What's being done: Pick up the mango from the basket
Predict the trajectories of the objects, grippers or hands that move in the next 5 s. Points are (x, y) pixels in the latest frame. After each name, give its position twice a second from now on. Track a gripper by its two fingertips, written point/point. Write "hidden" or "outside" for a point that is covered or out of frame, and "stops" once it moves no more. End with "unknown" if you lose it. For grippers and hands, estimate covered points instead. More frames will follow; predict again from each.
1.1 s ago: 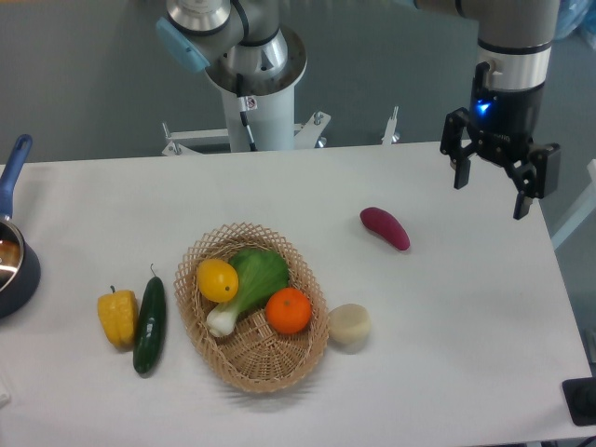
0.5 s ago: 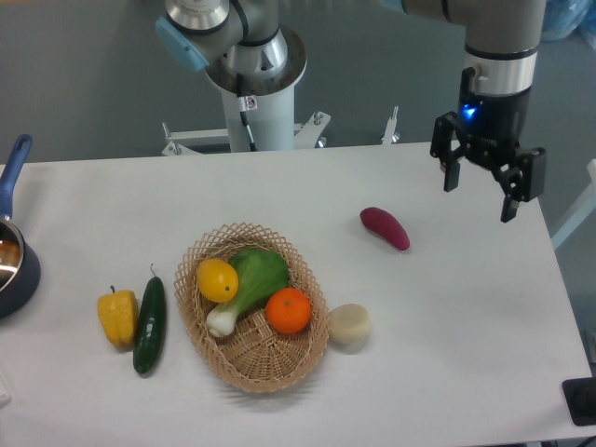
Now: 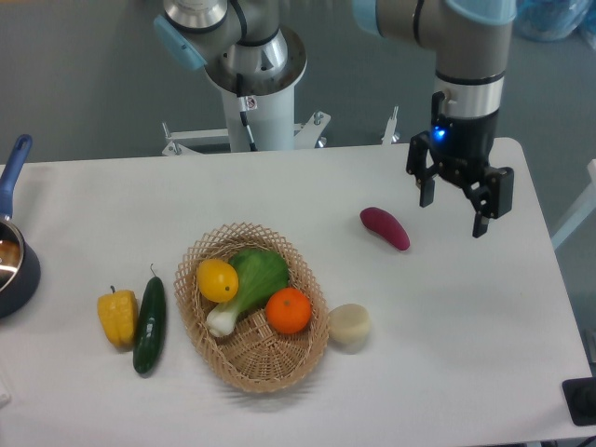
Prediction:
yellow mango: (217, 280) (217, 280) (217, 280) (217, 280) (217, 280) (217, 280) (218, 281) (220, 282) (216, 281) (228, 283) (273, 291)
gripper: (478, 232)/(429, 203) (430, 264)/(378, 239) (367, 274)/(314, 253) (305, 267)/(254, 249) (266, 274)/(216, 256) (252, 286)/(203, 266) (247, 293)/(200, 272) (240, 294)/(203, 278) (230, 293)/(203, 280) (230, 289)/(206, 277) (291, 300)/(262, 288)

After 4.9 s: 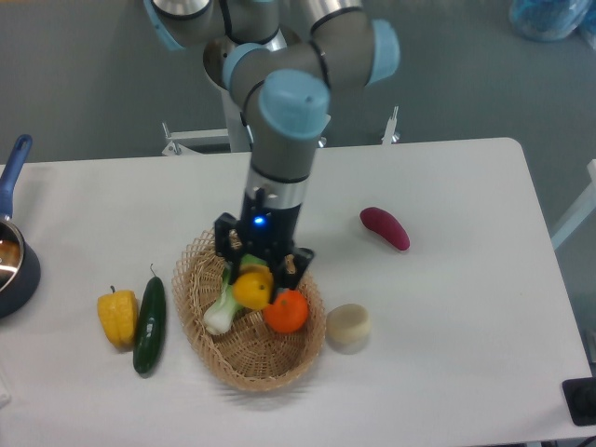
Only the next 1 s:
yellow mango: (252, 289) (347, 299) (379, 303)
gripper: (266, 297)/(239, 284) (383, 308)/(347, 296) (404, 311)/(367, 298)

